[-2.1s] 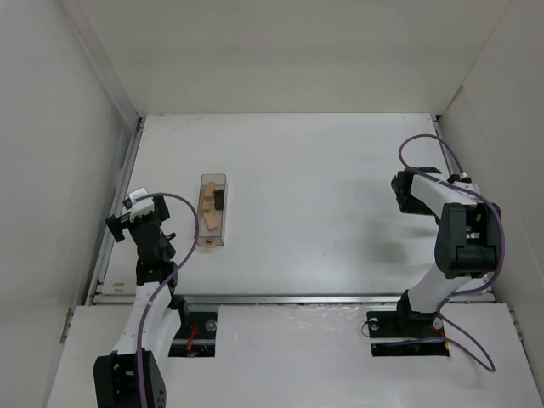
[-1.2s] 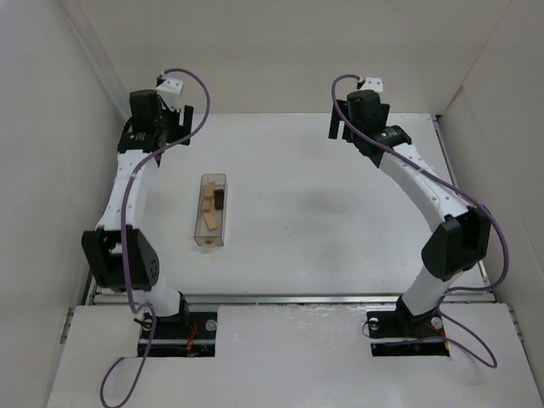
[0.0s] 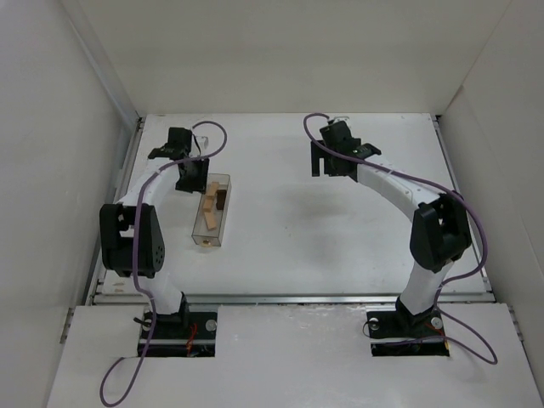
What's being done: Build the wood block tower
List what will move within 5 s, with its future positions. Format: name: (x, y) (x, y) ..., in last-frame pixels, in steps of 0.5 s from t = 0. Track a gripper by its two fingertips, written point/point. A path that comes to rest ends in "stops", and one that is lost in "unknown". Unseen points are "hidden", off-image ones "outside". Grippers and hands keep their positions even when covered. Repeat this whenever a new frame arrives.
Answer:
clear plastic box: (212, 210) (201, 205) (215, 189) (224, 193) (220, 193) (220, 192) (223, 189) (223, 188) (211, 187) (206, 194) (203, 196)
light wood block: (210, 220) (200, 216) (208, 203) (217, 205) (212, 202) (212, 202) (220, 201) (249, 208) stops
light wood block: (208, 202) (200, 198) hidden hidden (218, 184) (218, 184) (226, 185) (244, 193) stops
light wood block: (212, 190) (205, 185) hidden hidden (243, 176) (244, 175) (249, 174) (265, 174) (265, 174) (265, 174) hidden
dark brown arch block: (221, 200) (212, 196) hidden hidden (225, 184) (224, 184) hidden (246, 180) stops
robot's left gripper: (193, 191)/(204, 192) (192, 198)/(194, 199) (202, 173)/(205, 175) (218, 163)/(241, 179) (208, 171)/(235, 179) (214, 180)/(230, 184) (222, 171)/(237, 179) (222, 174)/(234, 184) (187, 171)/(202, 170) (198, 191)/(207, 186) (180, 194)/(198, 189)
robot's right gripper: (319, 170)/(347, 168) (322, 170)/(351, 169) (325, 170)/(353, 169) (327, 172)/(355, 171) (325, 173)/(353, 171) (326, 175)/(354, 173) (326, 178)/(355, 177) (328, 183)/(356, 182) (292, 167)/(319, 164) (254, 189)/(279, 189) (256, 197)/(277, 205)

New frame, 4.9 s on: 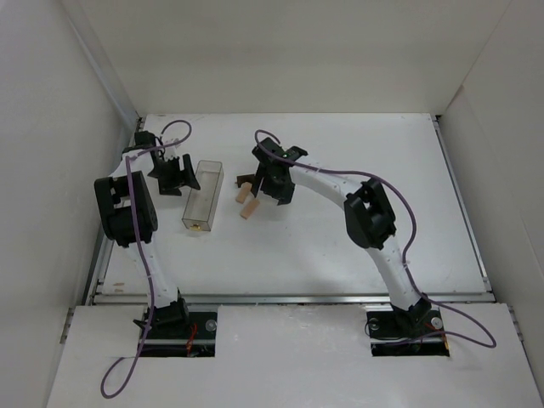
light wood block: (249, 208) (249, 208) (251, 210) (264, 206) (277, 181) (274, 183) (275, 183) (274, 183) (269, 189) (276, 206) (276, 205)
robot's left gripper: (182, 193)/(199, 188) (173, 180)/(193, 178) (172, 180)/(193, 179) (176, 170)/(194, 171) (246, 154)/(250, 172) (274, 170)/(271, 188) (277, 173)/(275, 189) (275, 178)/(274, 186) (268, 181)/(269, 188) (278, 200)/(279, 207) (279, 199)/(280, 206)
robot's right gripper: (257, 196)/(278, 203) (242, 200)/(260, 207) (252, 207)/(258, 210) (262, 201)/(269, 201) (272, 178)/(274, 171) (271, 190)/(271, 182) (272, 189)/(272, 181) (273, 188)/(273, 180) (285, 207)/(293, 179) (309, 222)/(322, 195) (314, 225)/(328, 198)

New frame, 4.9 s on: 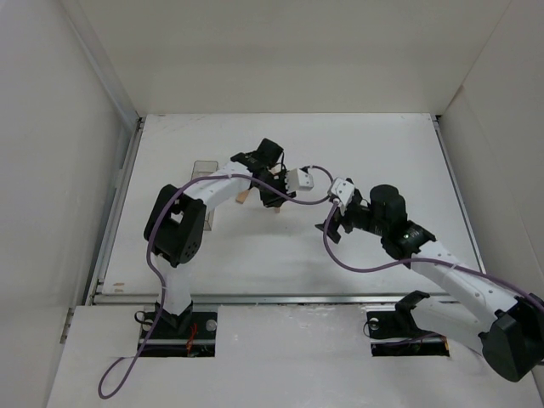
light wood block: (276, 205) hidden (275, 204) (275, 204) (275, 204) (275, 204) (275, 204) (275, 204) (284, 204) (289, 204) (289, 204)
robot's left gripper: (279, 199)/(280, 206) (278, 200)/(278, 207) (274, 196)/(274, 220) (254, 180)/(259, 195) (236, 191)/(245, 195) (225, 187)/(237, 190) (224, 187)/(237, 190) (223, 187)/(237, 190) (223, 187)/(237, 191) (224, 189)/(239, 193) (226, 190)/(241, 195)
robot's right gripper: (314, 224)/(328, 198) (316, 224)/(330, 197) (316, 223)/(331, 196) (312, 219)/(328, 193) (282, 151)/(312, 142) (264, 166)/(283, 159) (270, 197)/(286, 191) (271, 200)/(279, 198) (281, 198)/(285, 197) (288, 198)/(292, 198) (281, 203)/(305, 201)

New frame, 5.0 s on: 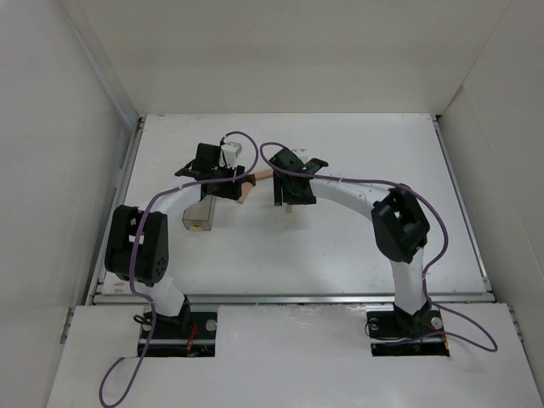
light wood block: (244, 193) hidden hidden (253, 183) (265, 165) (272, 167) hidden hidden (312, 151) hidden (305, 207)
robot's left gripper: (225, 190)/(241, 194) (238, 192)/(252, 198) (245, 189)/(249, 191) (246, 189)/(251, 192) (258, 168)/(262, 174) (265, 173)/(269, 179) (267, 173)/(270, 179) (267, 173)/(271, 179) (257, 157)/(276, 180) (225, 164)/(254, 177) (216, 164)/(246, 172)
robot's right gripper: (282, 203)/(304, 202) (288, 177)/(317, 177) (293, 184)/(322, 181) (287, 177)/(312, 173) (277, 160)/(290, 159) (274, 166)/(283, 167) (274, 171)/(278, 172) (274, 170)/(276, 171) (302, 150)/(305, 151) (314, 194)/(318, 194) (307, 204)/(311, 203)

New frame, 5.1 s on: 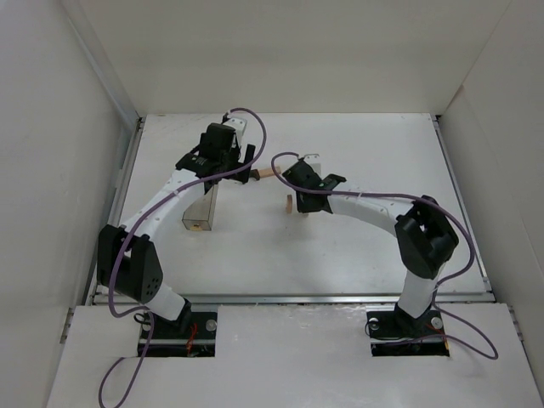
light wood block: (269, 172) (269, 172) (269, 172) (269, 172) (269, 172) (274, 170) (283, 165) (288, 162) (288, 162) hidden (288, 162)
dark brown arch block: (250, 176) (250, 176) (250, 176) (250, 176) (250, 176) (251, 176) (254, 176) (255, 174) (260, 166) hidden hidden
robot's left gripper: (214, 163)/(244, 171) (212, 165)/(243, 172) (212, 165)/(243, 173) (212, 165)/(242, 172) (212, 165)/(243, 173) (224, 166)/(250, 177) (242, 170)/(252, 178) (247, 173)/(251, 176) (251, 161)/(255, 162) (262, 169)/(265, 168) (262, 170)/(265, 170)
robot's right gripper: (305, 205)/(309, 205) (301, 201)/(305, 201) (302, 200)/(306, 200) (301, 201)/(306, 201) (299, 203)/(308, 203) (295, 195)/(315, 193) (301, 194)/(322, 189) (301, 199)/(322, 194) (286, 189)/(313, 182) (259, 183)/(284, 165) (259, 179)/(279, 161)

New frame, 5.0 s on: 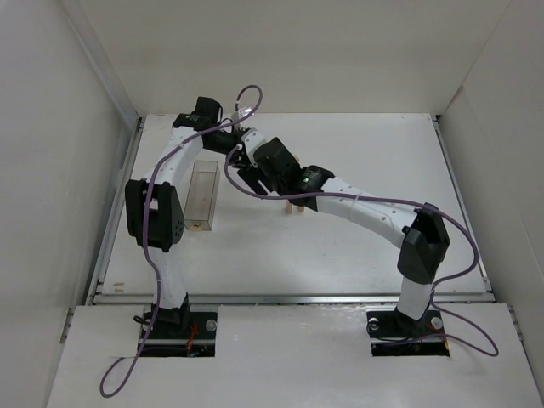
robot's left gripper: (262, 170)/(265, 169) (261, 170)/(264, 169) (261, 170)/(264, 169) (262, 170)/(265, 169) (262, 170)/(264, 170) (260, 171)/(267, 169) (247, 156)/(263, 157) (217, 150)/(240, 153) (222, 153)/(241, 156) (259, 140)/(269, 152) (279, 155)/(284, 168)
robot's right gripper: (258, 180)/(279, 161) (262, 172)/(275, 160) (258, 176)/(275, 159) (257, 176)/(276, 157) (259, 175)/(276, 159) (260, 178)/(277, 162) (262, 178)/(281, 166) (282, 193)/(304, 189) (287, 199)/(309, 197) (282, 182)/(302, 170) (277, 181)/(296, 165)

